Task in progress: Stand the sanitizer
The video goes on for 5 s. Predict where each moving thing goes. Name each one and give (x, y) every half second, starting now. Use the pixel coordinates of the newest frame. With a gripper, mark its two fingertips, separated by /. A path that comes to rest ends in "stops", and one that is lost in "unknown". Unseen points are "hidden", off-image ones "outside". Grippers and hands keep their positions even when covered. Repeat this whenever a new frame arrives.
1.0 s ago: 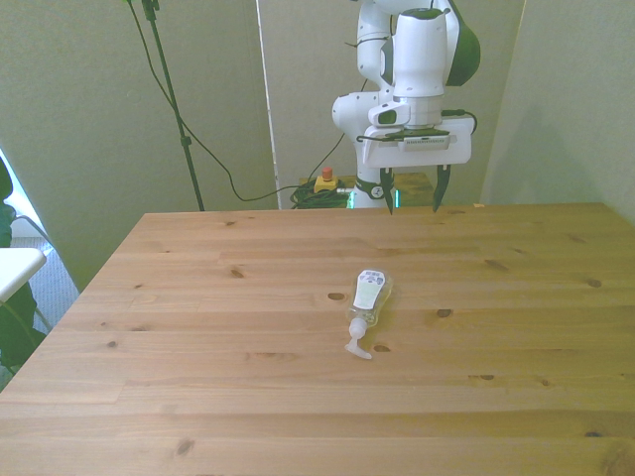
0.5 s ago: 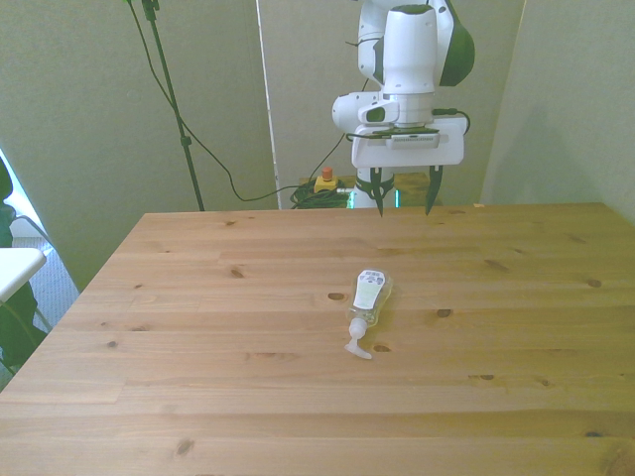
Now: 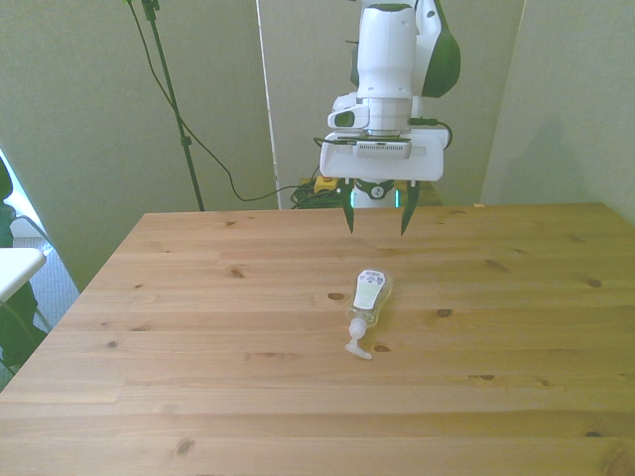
clear sanitizer pump bottle: (367, 308) (367, 308) (367, 308) (367, 308) (367, 308) (361, 307) (358, 306) (369, 304) (380, 309) (379, 324) (380, 327)
robot gripper: (351, 234)/(402, 236) (329, 297)/(383, 304) (327, 315)/(380, 324) (324, 332)/(377, 343) (329, 341)/(370, 350) (334, 343)/(354, 346) (335, 343)/(350, 347) (344, 324)/(362, 325) (366, 293)/(385, 296) (369, 297)/(387, 302) (370, 300)/(388, 305)

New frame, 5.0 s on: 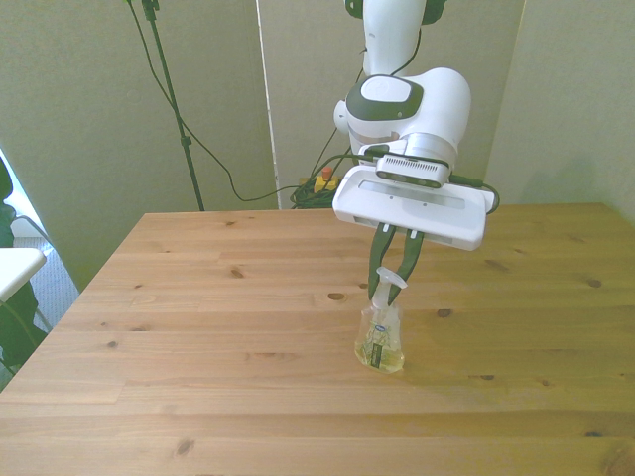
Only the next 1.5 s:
robot gripper: (370, 300)/(388, 305) (363, 297)/(398, 307) (358, 289)/(408, 301) (359, 265)/(415, 276)

